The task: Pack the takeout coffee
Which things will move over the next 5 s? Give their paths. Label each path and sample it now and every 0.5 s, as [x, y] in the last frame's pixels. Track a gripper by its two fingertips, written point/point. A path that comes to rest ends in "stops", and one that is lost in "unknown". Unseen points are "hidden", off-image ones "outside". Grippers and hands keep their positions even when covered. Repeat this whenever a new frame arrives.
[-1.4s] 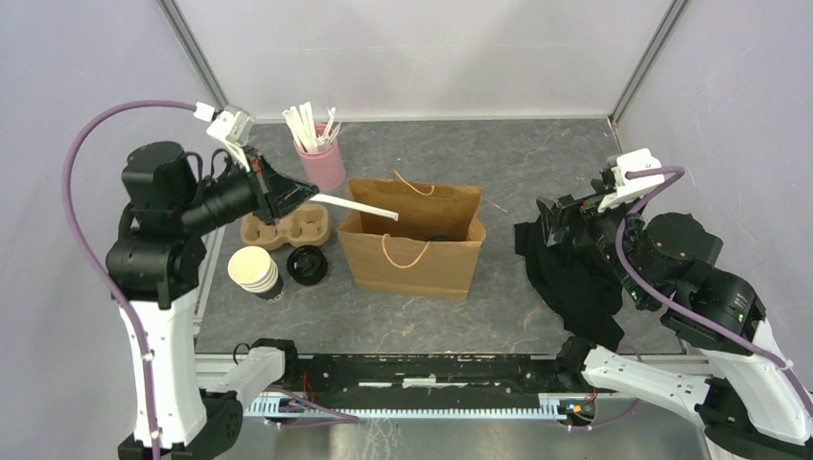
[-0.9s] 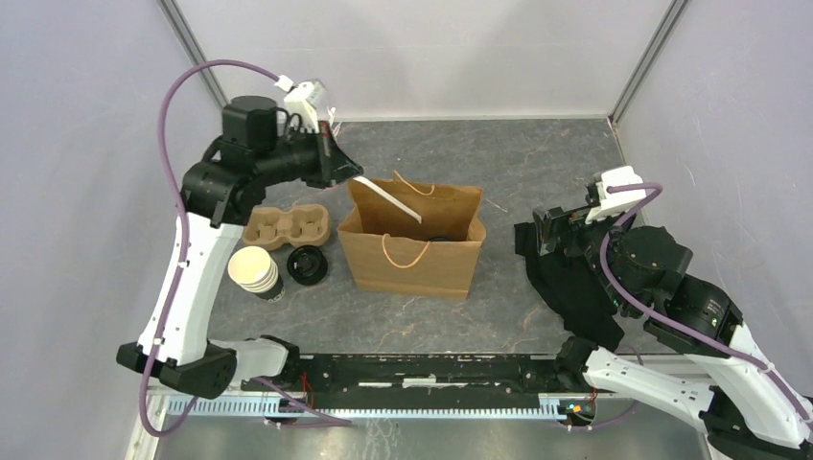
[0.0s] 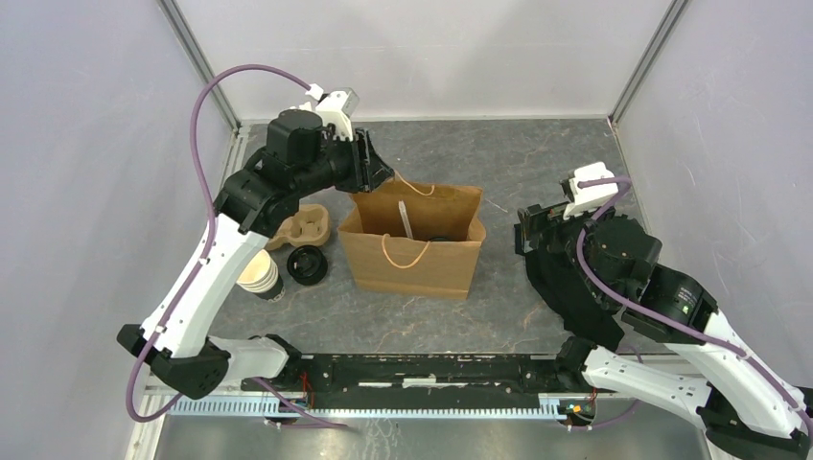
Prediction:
white wrapped straw: [409, 231] [401, 227] [386, 227] stops
white wrapped straw: hidden hidden [316, 142] [316, 142] [316, 142] [316, 142] [316, 142] [325, 145] [336, 149] [351, 156] [394, 185]
robot's left gripper: [378, 169]/[393, 171] [317, 135]/[341, 130] [312, 131]/[326, 126] [326, 112]/[332, 110] [319, 110]/[324, 108] [325, 111]/[331, 108] [331, 111]/[331, 111] [296, 74]/[296, 74] [291, 49]/[291, 49] [332, 100]/[332, 100] [396, 137]/[396, 137]
robot's right gripper: [518, 208]/[565, 193] [519, 208]/[566, 193] [519, 209]/[565, 191] [516, 209]/[561, 188] [514, 209]/[559, 188] [513, 209]/[558, 188] [513, 209]/[558, 187] [515, 203]/[561, 182] [523, 191]/[572, 173] [530, 193]/[579, 177] [533, 200]/[581, 187]

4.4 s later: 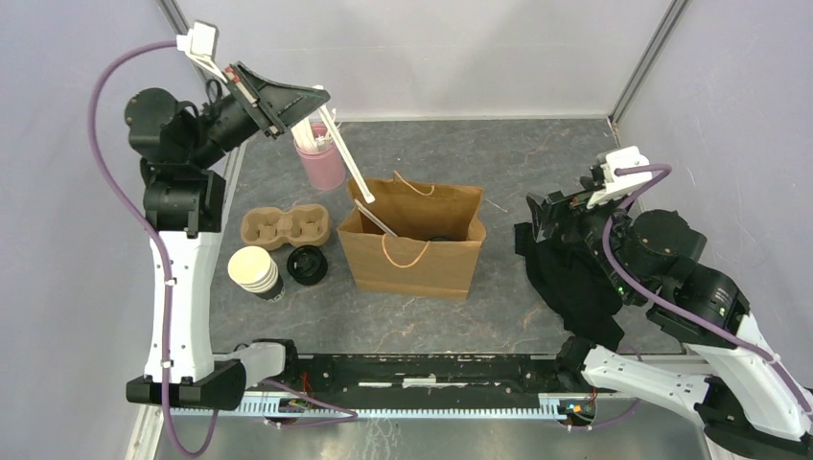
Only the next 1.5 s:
white wrapped straw: [346, 152] [392, 179] [409, 229] [451, 244]
robot's left gripper: [327, 92]/[327, 92] [387, 129]/[387, 129] [406, 167]/[416, 163] [358, 133]/[379, 132]

